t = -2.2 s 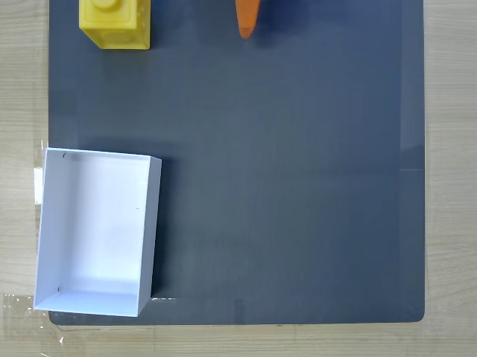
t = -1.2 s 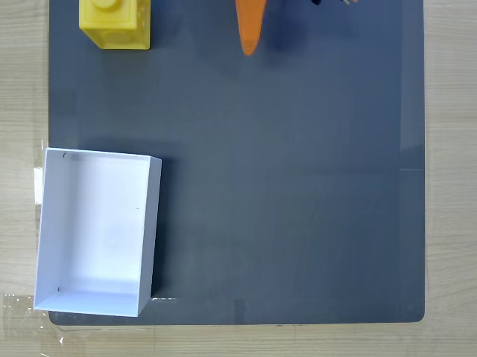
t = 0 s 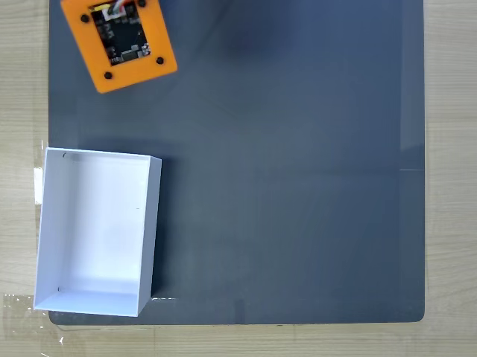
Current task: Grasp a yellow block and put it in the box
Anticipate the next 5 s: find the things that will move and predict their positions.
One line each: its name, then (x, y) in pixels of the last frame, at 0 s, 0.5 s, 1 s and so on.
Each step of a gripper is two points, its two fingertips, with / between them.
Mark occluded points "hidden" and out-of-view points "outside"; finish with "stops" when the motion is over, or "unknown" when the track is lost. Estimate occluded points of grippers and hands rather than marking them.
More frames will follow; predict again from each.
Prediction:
yellow block: hidden hidden (116, 17) (116, 17) (116, 17) (121, 18) (128, 20) (137, 28) (139, 31) stops
gripper: (123, 2)/(120, 3) outside outside outside/(80, 17) outside/(106, 31) outside/(109, 39) outside/(123, 29) outside/(125, 33) (155, 14)/(124, 56) outside/(119, 56) outside/(133, 56)

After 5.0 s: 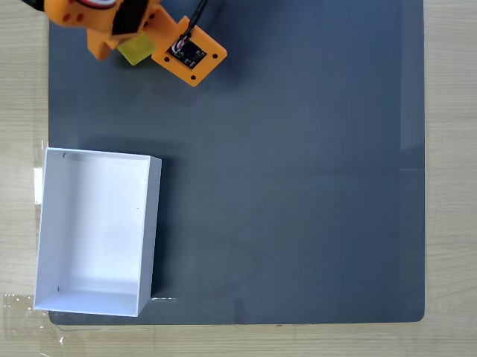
yellow block: (140, 31) (153, 23) (157, 36) (156, 60) (149, 65) (120, 209) (100, 230) (80, 251) (71, 261) (79, 256) (87, 251)
gripper: outside/(133, 56) (167, 2)/(151, 28) (160, 13)/(147, 34) (205, 28)/(193, 48) (194, 42)/(190, 43) (150, 181)/(141, 196) (100, 246)/(87, 268) (89, 249)/(75, 271) (89, 240)/(53, 294) (75, 253)/(27, 310) (220, 52)/(220, 52)

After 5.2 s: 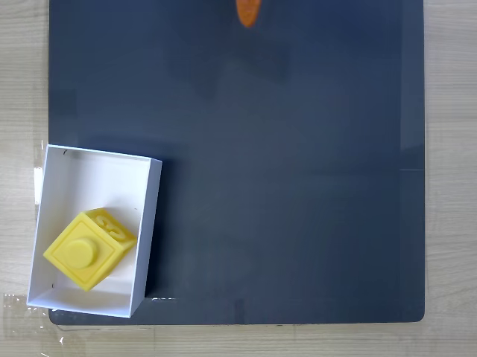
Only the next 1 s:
gripper: (244, 23)/(244, 23) (240, 34)/(241, 34) (239, 37)/(239, 37)

